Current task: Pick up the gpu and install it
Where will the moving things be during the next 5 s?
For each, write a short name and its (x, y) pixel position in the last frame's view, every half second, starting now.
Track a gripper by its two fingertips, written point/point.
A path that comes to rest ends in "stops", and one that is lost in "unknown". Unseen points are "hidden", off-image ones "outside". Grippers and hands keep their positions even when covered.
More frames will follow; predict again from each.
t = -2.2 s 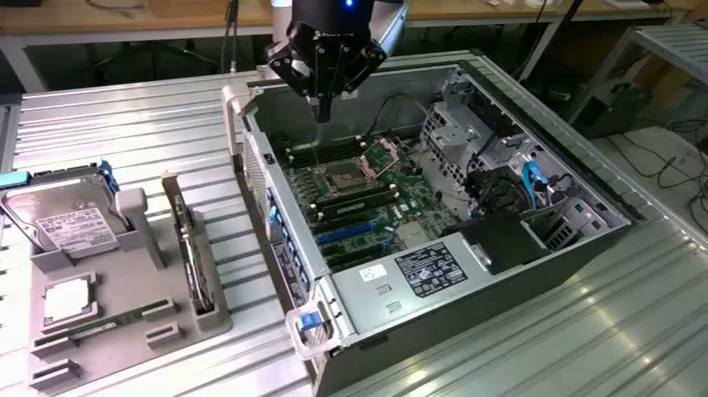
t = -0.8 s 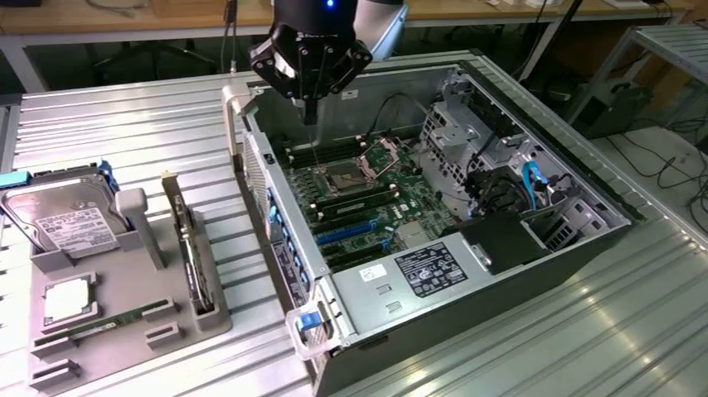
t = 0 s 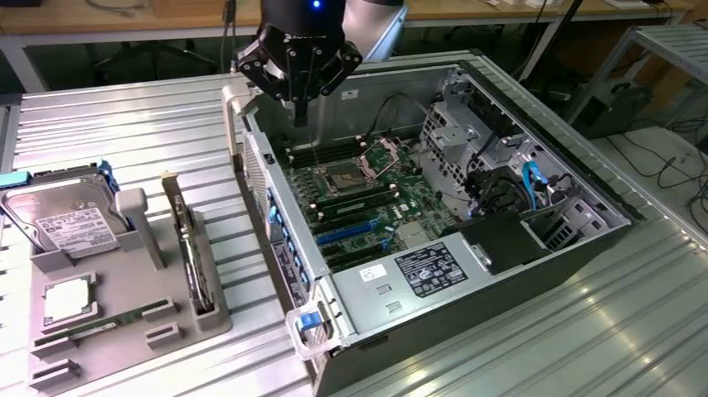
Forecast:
gripper: (300, 121)/(299, 121) (294, 122)/(294, 122) (291, 123)/(290, 123) (288, 123)/(287, 123) (285, 124)/(285, 124) (283, 124)/(282, 124) (281, 124)/(280, 125) (278, 125)/(278, 125) (276, 126)/(275, 126) stops

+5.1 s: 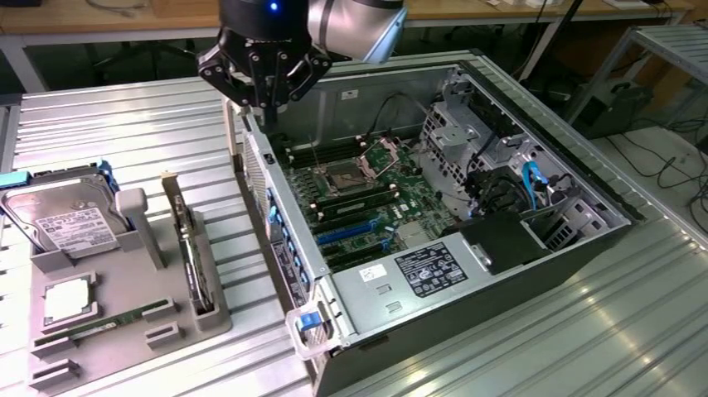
gripper: (270, 127)/(270, 127) (267, 128)/(266, 128) (263, 129)/(263, 129) (259, 130)/(258, 130) (255, 131)/(254, 131) (250, 133)/(249, 133) (245, 134)/(245, 134) (239, 136)/(239, 136) (234, 139)/(233, 139) (229, 141)/(229, 141) (224, 143)/(224, 143)

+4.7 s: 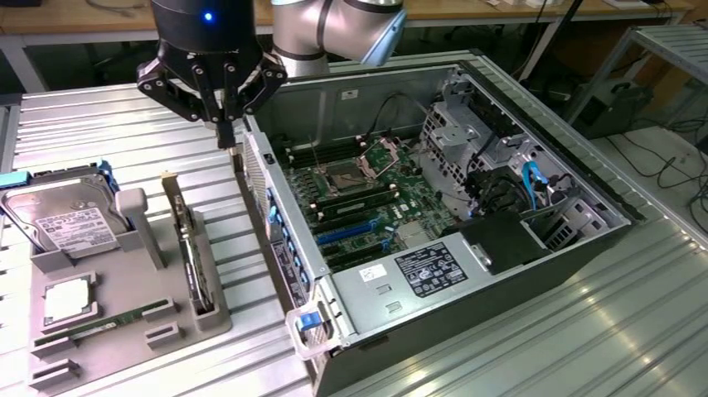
gripper: (228, 141)/(227, 141) (222, 143)/(222, 144) (216, 146)/(215, 146) (210, 149)/(209, 149) (204, 152)/(203, 152) (197, 155)/(196, 155) (189, 159)/(189, 159) (182, 163)/(181, 163) (172, 168)/(171, 168) (162, 172)/(162, 172) (150, 177)/(149, 177)

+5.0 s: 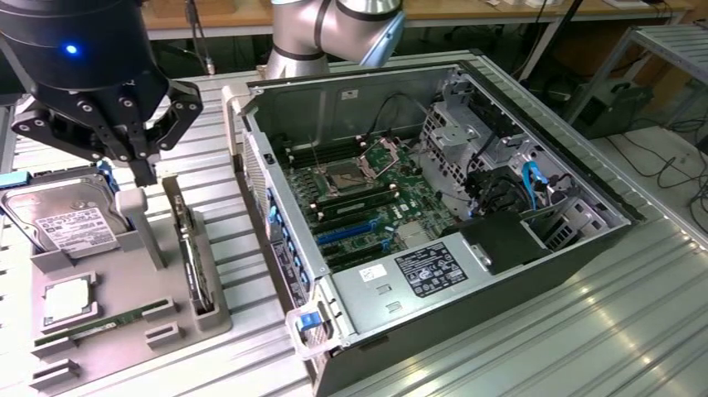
gripper: (150, 177)/(149, 177) (144, 180)/(143, 180) (144, 180)/(143, 180) (144, 180)/(143, 180) (153, 178)/(134, 182) (166, 175)/(119, 183) (171, 173)/(112, 184) (172, 175)/(113, 187) (174, 179)/(116, 194) (184, 182)/(129, 196) (187, 189)/(132, 202)

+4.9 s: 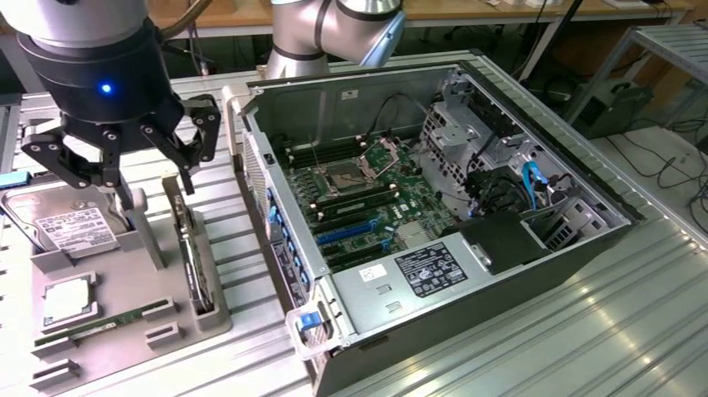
gripper: (186, 187)/(131, 201) (188, 193)/(134, 206) (190, 200)/(138, 213) (192, 206)/(140, 219) (193, 211)/(143, 224) (195, 216)/(145, 229) (197, 225)/(148, 238) (199, 231)/(151, 245) (200, 237)/(153, 250) (202, 241)/(155, 255) (203, 246)/(158, 259)

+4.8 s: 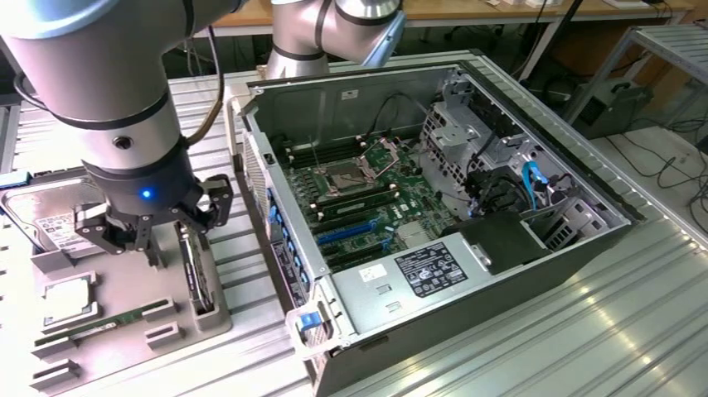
gripper: (203, 244)/(157, 257) (204, 248)/(159, 262) (207, 253)/(164, 265) (209, 256)/(166, 268) (209, 260)/(167, 272) (209, 258)/(167, 270) (209, 259)/(167, 270) (209, 260)/(169, 271) (205, 262)/(176, 270) stops

